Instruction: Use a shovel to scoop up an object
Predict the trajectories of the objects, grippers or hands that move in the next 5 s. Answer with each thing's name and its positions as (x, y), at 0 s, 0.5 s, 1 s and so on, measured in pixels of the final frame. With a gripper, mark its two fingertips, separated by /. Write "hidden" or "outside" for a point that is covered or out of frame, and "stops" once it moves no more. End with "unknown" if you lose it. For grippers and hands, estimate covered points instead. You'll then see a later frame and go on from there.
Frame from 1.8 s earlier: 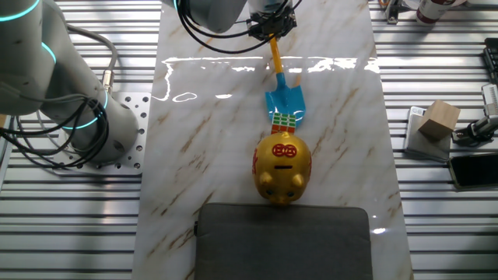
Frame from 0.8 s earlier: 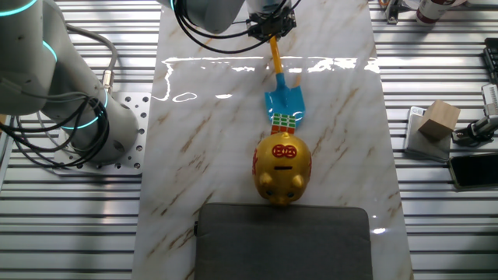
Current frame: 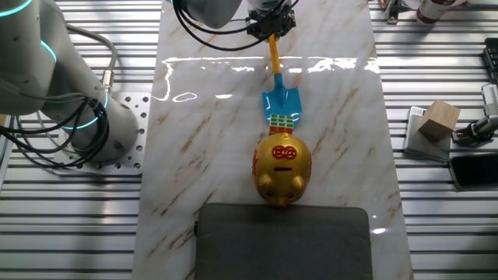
gripper: (268, 40)/(274, 39) (269, 40)/(274, 39) (269, 40)/(274, 39) (269, 40)/(274, 39) (269, 40)/(274, 39) (269, 41)/(274, 40) (270, 42)/(275, 41) (271, 44)/(277, 43) (270, 47)/(275, 46) stops

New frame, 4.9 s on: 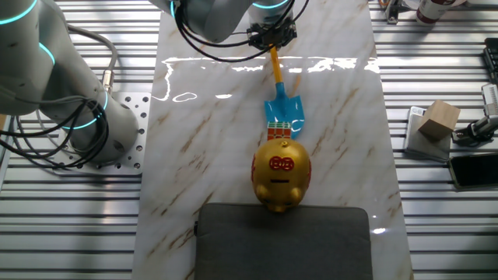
blue toy shovel with yellow handle: (282, 97) (282, 98) (282, 98) (282, 96) (281, 91) (279, 82) (273, 74) (262, 71) (254, 69) (247, 68) (241, 67)
small Rubik's cube: (279, 131) (273, 125) (264, 121) (253, 126) stops
gripper: (269, 50)/(275, 49) (270, 51)/(275, 50) (271, 52)/(276, 51) (270, 51)/(275, 50) (271, 45)/(277, 44) (272, 34)/(278, 34) (270, 26)/(275, 27) (263, 23)/(269, 23) (258, 23)/(263, 24) (252, 24)/(258, 26) (248, 25)/(253, 27)

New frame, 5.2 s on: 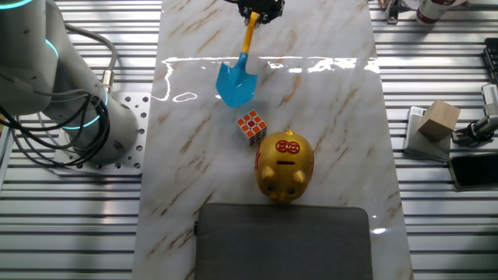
blue toy shovel with yellow handle: (240, 67) (241, 67) (243, 68) (241, 68) (236, 71) (236, 77) (242, 81) (253, 81) (246, 78) (236, 75) (235, 75)
small Rubik's cube: (251, 128) (251, 128) (251, 128) (251, 128) (251, 128) (251, 128) (253, 129) (260, 133) stops
gripper: (248, 25)/(253, 27) (248, 25)/(253, 27) (248, 25)/(253, 27) (248, 25)/(253, 26) (239, 27)/(244, 29) (240, 35)/(245, 36) (243, 36)/(248, 36) (255, 35)/(260, 35) (243, 30)/(248, 31) (238, 30)/(243, 31) (237, 30)/(243, 31)

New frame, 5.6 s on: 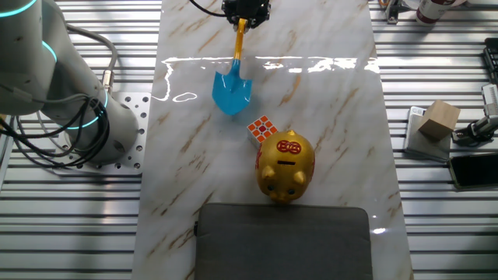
blue toy shovel with yellow handle: (234, 74) (233, 74) (227, 82) (232, 90) (238, 96) (245, 96) (254, 93) (263, 91) (264, 87) (262, 82) (262, 74)
small Rubik's cube: (262, 132) (262, 132) (262, 132) (263, 131) (265, 130) (267, 130) (272, 130) (280, 129) stops
golden piggy bank: (285, 166) (285, 166) (285, 166) (285, 166) (286, 166) (289, 166) (292, 165) (297, 164) stops
gripper: (237, 30)/(243, 31) (237, 30)/(243, 31) (232, 36)/(237, 38) (234, 46)/(240, 47) (240, 50)/(245, 51) (245, 49)/(251, 50) (253, 45)/(258, 46) (263, 42)/(268, 43) (265, 37)/(270, 38) (261, 33)/(266, 34) (259, 23)/(264, 23)

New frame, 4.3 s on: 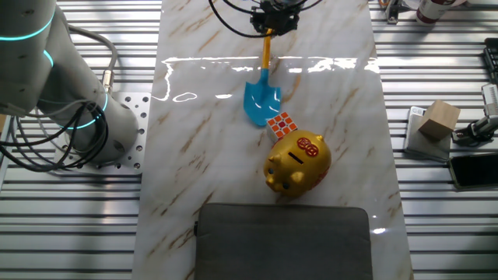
blue toy shovel with yellow handle: (264, 84) (259, 79) (267, 68) (272, 62) (272, 61) (270, 61) (269, 61) (269, 61) (267, 64) (265, 68) (263, 73)
gripper: (262, 34)/(267, 35) (259, 24)/(265, 25) (257, 15)/(263, 14) (259, 13)/(264, 11) (257, 12)/(262, 10) (255, 13)/(260, 12) (255, 13)/(260, 12) (255, 13)/(260, 12) (252, 16)/(257, 15) (250, 18)/(255, 17) (249, 23)/(254, 22)

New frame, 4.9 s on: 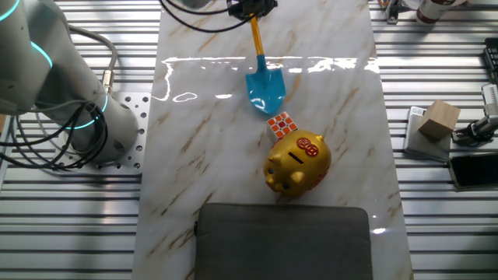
blue toy shovel with yellow handle: (263, 72) (263, 74) (263, 76) (263, 78) (263, 81) (265, 83) (268, 86) (270, 87) (270, 88) stops
gripper: (249, 21)/(255, 20) (248, 24)/(254, 23) (248, 25)/(253, 24) (248, 26)/(253, 25) (247, 31)/(253, 29) (248, 34)/(253, 32) (250, 38)/(255, 36) (250, 39)/(255, 38) (250, 41)/(256, 39) (250, 44)/(255, 42) (251, 45)/(256, 44)

